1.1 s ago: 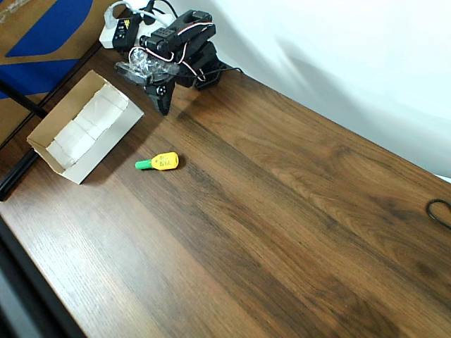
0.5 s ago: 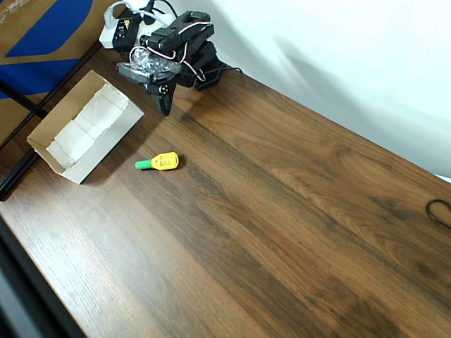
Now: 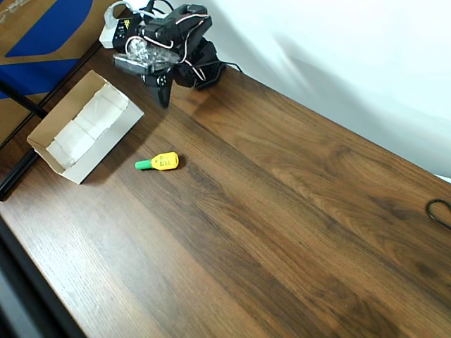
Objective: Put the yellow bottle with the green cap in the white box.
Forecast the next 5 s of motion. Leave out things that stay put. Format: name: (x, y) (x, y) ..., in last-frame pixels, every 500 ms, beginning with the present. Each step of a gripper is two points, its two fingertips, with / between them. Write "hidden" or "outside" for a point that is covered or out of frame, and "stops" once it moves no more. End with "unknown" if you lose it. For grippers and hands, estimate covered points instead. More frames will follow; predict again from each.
yellow bottle with green cap: (159, 162) (159, 162) (159, 162) (159, 162) (159, 162) (159, 162) (158, 162) (156, 157) (139, 141) (115, 126) (108, 115)
gripper: (148, 118)/(148, 118) (146, 116)/(146, 116) (141, 131)/(140, 131) (125, 141)/(125, 141) (125, 163)/(114, 167) (141, 177)/(133, 184) (151, 180)/(144, 187) (151, 180)/(145, 187) (147, 178)/(145, 181) (97, 150)/(93, 150) (80, 134)/(75, 133)

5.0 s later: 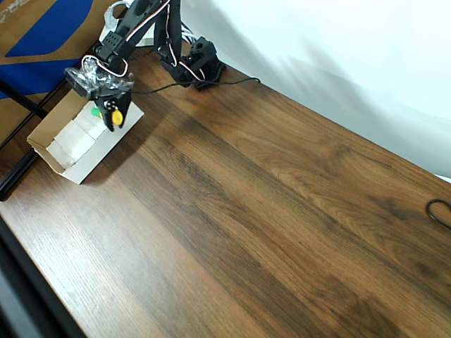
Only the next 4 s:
yellow bottle with green cap: (109, 115) (98, 105) (96, 105) (103, 121) (106, 121) stops
gripper: (82, 135)/(77, 135) (65, 117)/(60, 116) (60, 111)/(55, 110) (63, 112)/(42, 107) (65, 111)/(53, 108) (68, 107)/(68, 107) (92, 106)/(92, 106) (109, 107)/(109, 107) (133, 122)/(133, 122)

